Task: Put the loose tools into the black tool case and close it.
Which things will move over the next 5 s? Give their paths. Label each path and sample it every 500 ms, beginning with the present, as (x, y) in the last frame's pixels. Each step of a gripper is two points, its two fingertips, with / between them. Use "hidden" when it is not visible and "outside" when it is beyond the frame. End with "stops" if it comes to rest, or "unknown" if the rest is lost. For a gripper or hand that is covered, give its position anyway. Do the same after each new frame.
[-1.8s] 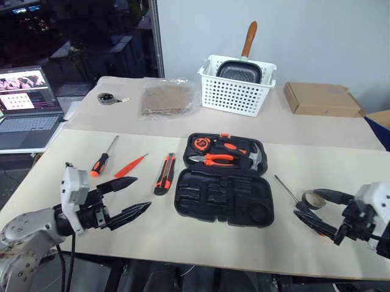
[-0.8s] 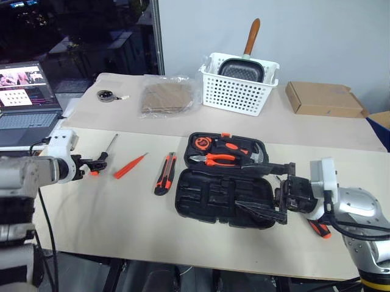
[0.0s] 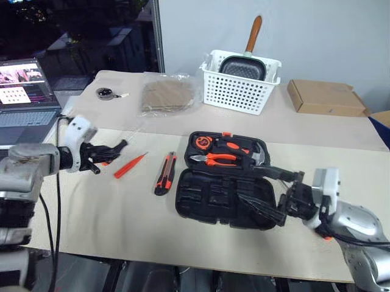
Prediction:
black tool case: (225, 181) (226, 180) (223, 180) (220, 177) (220, 177) (219, 178) (215, 178) (219, 178) stops
small black and orange screwdriver: (121, 146) (171, 155) (200, 170) (210, 175) (209, 175) (208, 175) (205, 175) (209, 176) stops
large black and orange screwdriver: (306, 210) (307, 210) (304, 208) (303, 207) (302, 207) (302, 207) (298, 205) (302, 207) stops
roll of tape: hidden hidden (313, 199) (313, 199) (312, 199) (311, 198) (307, 196) (313, 199) (313, 199) (322, 200) (326, 195)
left gripper: (116, 150)/(120, 155) (155, 157)/(158, 164) (182, 169)/(182, 175) (193, 171)/(192, 177) (196, 172)/(195, 176) (199, 172)/(199, 175) (197, 170)/(198, 174) (201, 163)/(204, 178) (203, 175)/(206, 208) stops
right gripper: (252, 167)/(237, 194) (275, 172)/(258, 198) (292, 176)/(272, 201) (299, 180)/(279, 205) (302, 183)/(281, 207) (305, 186)/(284, 209) (307, 187)/(286, 210) (316, 193)/(294, 210) (319, 202)/(299, 215) (316, 204)/(301, 214) (311, 204)/(301, 212)

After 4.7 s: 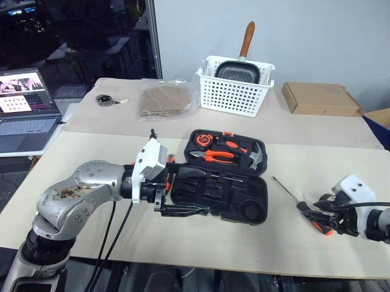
black tool case: (220, 178) (219, 177) (216, 176) (218, 176) (219, 176) (216, 176) (211, 177) (209, 181) stops
small black and orange screwdriver: (210, 176) (210, 175) (207, 175) (208, 175) (209, 175) (206, 175) (201, 176) stops
large black and orange screwdriver: (303, 207) (302, 205) (287, 186) (245, 185) (229, 184) (228, 184) (224, 185) (221, 189) stops
red tester screwdriver: (131, 168) hidden hidden (126, 169) (127, 168) (124, 168) stops
orange and black utility knife: (165, 175) (164, 176) (161, 176) (162, 176) (164, 175) (161, 176) (157, 176) stops
roll of tape: (328, 201) (324, 191) (319, 179) hidden hidden hidden hidden hidden (319, 177) stops
left gripper: (206, 173)/(210, 209) (203, 173)/(207, 208) (194, 162)/(203, 193) (165, 172)/(175, 202) (154, 175)/(165, 205) (155, 174)/(166, 205) (156, 174)/(167, 205) (156, 175)/(168, 206) (153, 178)/(165, 206) (149, 178)/(163, 203) (143, 173)/(156, 193)
right gripper: (313, 204)/(302, 213) (309, 204)/(300, 211) (294, 187)/(286, 194) (252, 183)/(247, 190) (236, 182)/(232, 189) (235, 182)/(232, 189) (231, 183)/(227, 190) (217, 180)/(216, 187) (221, 185)/(220, 190) (228, 191)/(226, 196) (232, 191)/(229, 198)

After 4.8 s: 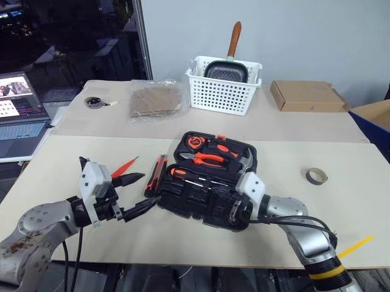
red tester screwdriver: (121, 170) (125, 169) (129, 168) (149, 166) (173, 179) (188, 187) (188, 186) (188, 187) (187, 187) (185, 188) (184, 189)
roll of tape: (316, 176) (320, 178) (324, 180) (328, 181) (324, 178) (321, 177) (321, 177) (322, 177) (319, 177) stops
left gripper: (146, 175)/(161, 197) (139, 172)/(150, 188) (133, 169)/(139, 178) (144, 166)/(147, 171) (167, 175)/(167, 181) (180, 181)/(178, 187) (183, 173)/(181, 181) (193, 169)/(190, 176) (194, 178)/(193, 181) (186, 181)/(185, 184) (182, 187)/(181, 191)
right gripper: (230, 194)/(229, 198) (233, 186)/(229, 199) (236, 178)/(229, 201) (245, 176)/(235, 205) (266, 185)/(255, 214) (278, 190)/(266, 219) (278, 188)/(266, 217) (277, 187)/(266, 216) (277, 186)/(266, 216) (276, 187)/(265, 216) (272, 186)/(262, 216)

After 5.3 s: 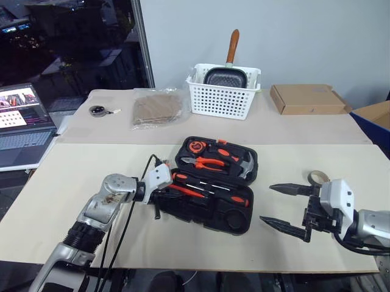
red tester screwdriver: (183, 190) (187, 190) (189, 190) stops
left gripper: (183, 192)/(182, 195) (178, 185)/(177, 188) (180, 182)/(179, 186) (183, 179)/(182, 182) (187, 186)/(186, 189) (194, 184)/(193, 187) (185, 183)/(184, 186) (183, 183)/(182, 186) (183, 183)/(182, 186) (188, 181)/(187, 184) (194, 182)/(193, 185)

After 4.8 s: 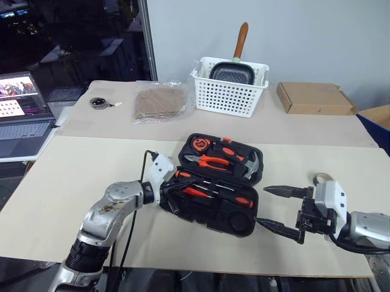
left gripper: (195, 179)/(194, 182) (192, 187)/(191, 190) (192, 187)/(190, 190) (193, 185)/(191, 188) (188, 182)/(188, 184) (168, 170)/(172, 172) (161, 168)/(168, 169) (158, 166)/(166, 167) (155, 164)/(163, 165) (152, 172)/(168, 177) (154, 170)/(168, 176)

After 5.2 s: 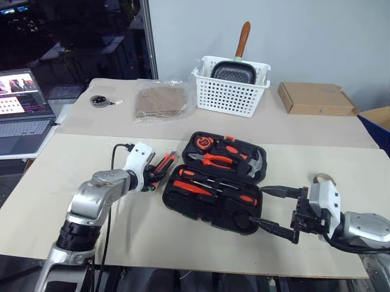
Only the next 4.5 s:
orange and black utility knife: (158, 172) (190, 192) (193, 204) (193, 206) (193, 206) stops
left gripper: (155, 170)/(166, 175) (178, 187)/(179, 194) (181, 197)/(177, 204) (183, 196)/(177, 206) (197, 199)/(195, 202) (198, 198)/(196, 201) (197, 192)/(196, 195) (193, 201)/(192, 204) (182, 181)/(182, 184) (189, 190)/(188, 193)
right gripper: (258, 189)/(249, 218) (279, 195)/(270, 224) (293, 199)/(285, 231) (292, 196)/(284, 228) (289, 189)/(283, 221) (294, 187)/(289, 221) (300, 187)/(294, 223) (297, 184)/(291, 218) (296, 187)/(290, 221) (294, 187)/(289, 221)

